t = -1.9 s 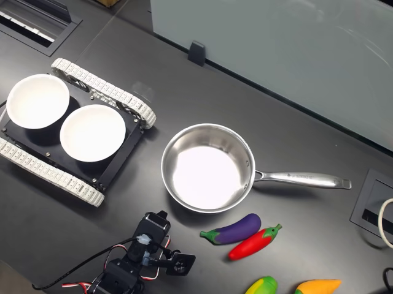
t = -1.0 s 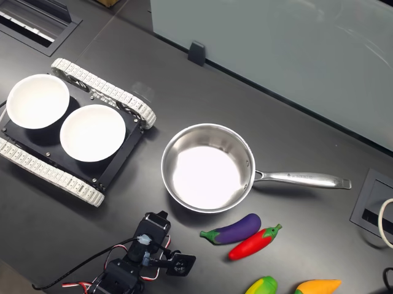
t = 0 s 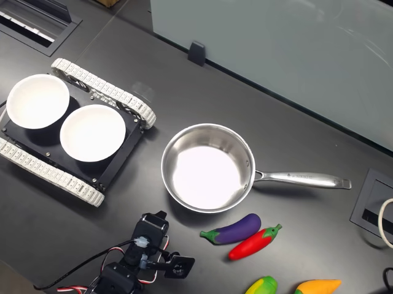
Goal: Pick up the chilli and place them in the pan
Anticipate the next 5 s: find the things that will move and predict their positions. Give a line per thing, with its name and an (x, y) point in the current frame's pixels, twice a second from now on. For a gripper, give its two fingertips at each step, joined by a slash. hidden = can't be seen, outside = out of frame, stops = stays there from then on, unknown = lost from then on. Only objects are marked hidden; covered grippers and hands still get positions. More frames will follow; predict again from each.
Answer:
black robot gripper: (163, 213)/(162, 215) (163, 212)/(162, 214) (163, 211)/(162, 214) (161, 207)/(161, 210) (165, 200)/(167, 201) (174, 195)/(177, 196) (188, 193)/(190, 195) (208, 194)/(210, 196) (223, 192)/(224, 196) (234, 190)/(233, 197) (245, 192)/(237, 208)

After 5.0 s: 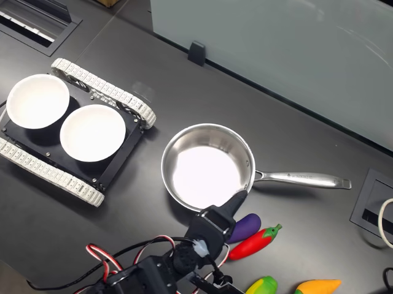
black robot gripper: (245, 192)/(237, 208) (251, 198)/(239, 220) (256, 204)/(240, 231) (259, 209)/(242, 239) (261, 214)/(242, 245) (259, 217)/(242, 251) (256, 221)/(242, 256) (250, 224)/(240, 259) (246, 227)/(239, 261) (243, 228)/(238, 261) (241, 229)/(237, 262)

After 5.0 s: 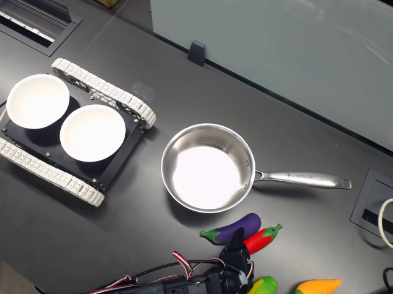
red toy chilli: (254, 243) (257, 251) (261, 258) (262, 261) (262, 261) (262, 261) (262, 261) (262, 262) (263, 263) (263, 264) (268, 257)
purple toy eggplant: (234, 231) (238, 234) (241, 237) (243, 238) (243, 239) (241, 236) (237, 233) stops
black robot gripper: (241, 229)/(237, 262) (246, 234)/(241, 265) (250, 240)/(244, 267) (251, 241)/(246, 268) (251, 245)/(246, 269) (251, 248)/(246, 269) (250, 249)/(246, 269) (251, 251)/(247, 269) (252, 253)/(248, 269) (253, 253)/(249, 267) (258, 245)/(254, 258)

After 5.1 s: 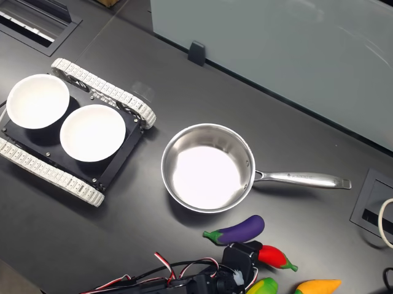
red toy chilli: (268, 255) (270, 249) (272, 243) (264, 227) (239, 206) (208, 181) (192, 170) (190, 169) (195, 170) (195, 168) (197, 166)
black robot gripper: (259, 244)/(255, 257) (263, 238)/(258, 250) (268, 232)/(262, 243) (261, 217)/(256, 228) (238, 197)/(234, 209) (204, 173)/(203, 186) (187, 161)/(186, 175) (185, 161)/(184, 175) (190, 162)/(189, 175) (190, 160)/(189, 174) (192, 159)/(191, 172)

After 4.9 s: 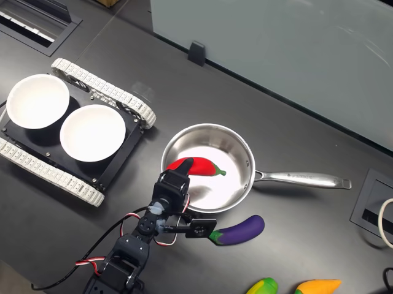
red toy chilli: (195, 167) (203, 166) (208, 171) (206, 167) (204, 163) (206, 161) stops
black robot gripper: (190, 159)/(189, 173) (200, 159)/(197, 171) (204, 163)/(201, 176) (206, 158)/(200, 178) (208, 153)/(199, 180) (207, 152)/(197, 181) (203, 155)/(194, 183) (192, 168)/(185, 188) (179, 179)/(176, 192) (169, 185)/(167, 198) (166, 194)/(164, 204)

